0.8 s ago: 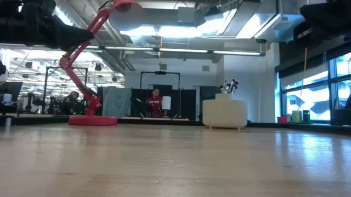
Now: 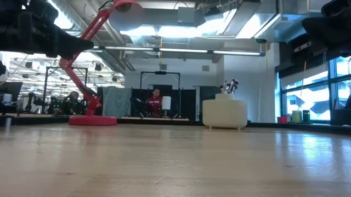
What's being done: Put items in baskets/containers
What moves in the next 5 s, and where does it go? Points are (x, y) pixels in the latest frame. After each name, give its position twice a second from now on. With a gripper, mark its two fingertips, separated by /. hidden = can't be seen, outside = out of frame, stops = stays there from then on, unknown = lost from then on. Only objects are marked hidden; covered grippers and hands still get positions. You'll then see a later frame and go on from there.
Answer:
robot's right gripper: (305, 23)/(304, 23) (306, 25)/(304, 27) (307, 31)/(303, 33) (312, 27)/(308, 30) stops

